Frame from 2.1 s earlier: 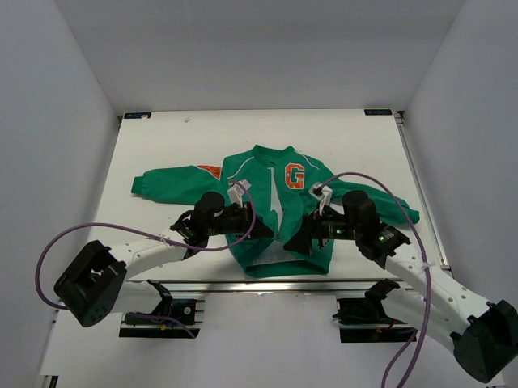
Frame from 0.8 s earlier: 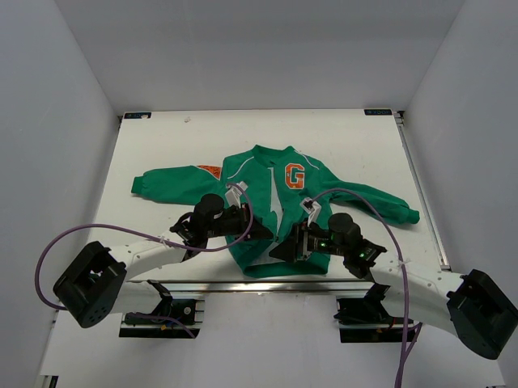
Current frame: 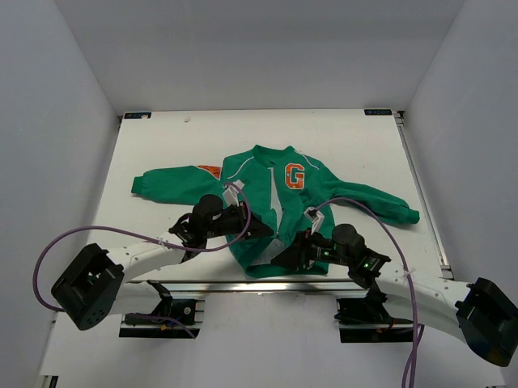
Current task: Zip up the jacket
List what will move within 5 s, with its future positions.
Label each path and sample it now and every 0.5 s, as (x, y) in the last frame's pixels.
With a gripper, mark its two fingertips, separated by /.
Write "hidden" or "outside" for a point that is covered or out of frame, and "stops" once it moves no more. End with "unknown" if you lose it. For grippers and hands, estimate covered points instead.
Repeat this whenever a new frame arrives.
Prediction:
robot's left gripper: (273, 231)/(273, 231) (274, 233)/(274, 233) (274, 233)/(274, 233) (274, 233)/(274, 233) (272, 235)/(272, 235) (272, 239)/(272, 239) (272, 242)/(272, 242) stops
robot's right gripper: (271, 261)/(280, 257) (269, 253)/(277, 249) (271, 247)/(276, 245) (273, 246)/(274, 246) (275, 243)/(275, 243) (275, 241)/(275, 241) (278, 241)/(278, 241) (278, 240)/(278, 240) (275, 244)/(275, 244) (274, 247)/(274, 247) (276, 236)/(276, 236)

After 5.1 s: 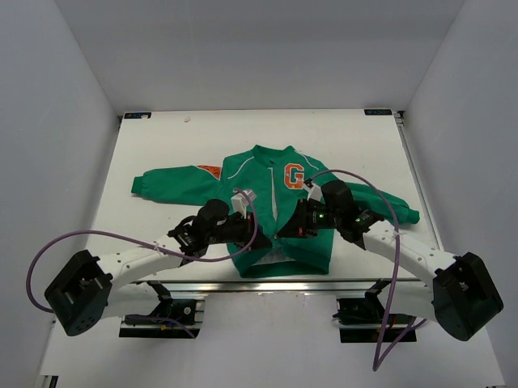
robot's left gripper: (272, 244)/(272, 244) (269, 237)/(269, 237) (266, 245)/(266, 245) (244, 261)/(264, 265) (272, 226)/(293, 250) (258, 216)/(275, 237) (272, 218)/(278, 227) (277, 223)/(277, 223) (269, 236)/(269, 236) (268, 242)/(268, 242) (265, 251)/(265, 251)
robot's right gripper: (278, 233)/(278, 233) (279, 222)/(279, 222) (279, 216)/(279, 216) (284, 217)/(284, 217) (282, 195)/(282, 195) (281, 202)/(281, 202) (279, 205)/(279, 205) (279, 198)/(279, 198) (271, 196)/(271, 196) (275, 183)/(275, 183) (280, 138)/(280, 138)

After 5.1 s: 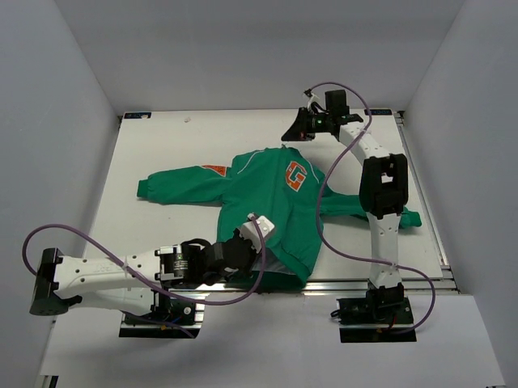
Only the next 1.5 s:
green jacket with orange G: (270, 212) (270, 222) (271, 224) (272, 227)
robot's left gripper: (264, 252)/(264, 252) (257, 263)/(257, 263) (236, 246)/(261, 260) (175, 186)/(197, 173)
robot's right gripper: (282, 138)/(282, 138) (298, 120)/(298, 120) (292, 128)/(306, 131) (321, 141)/(340, 144)

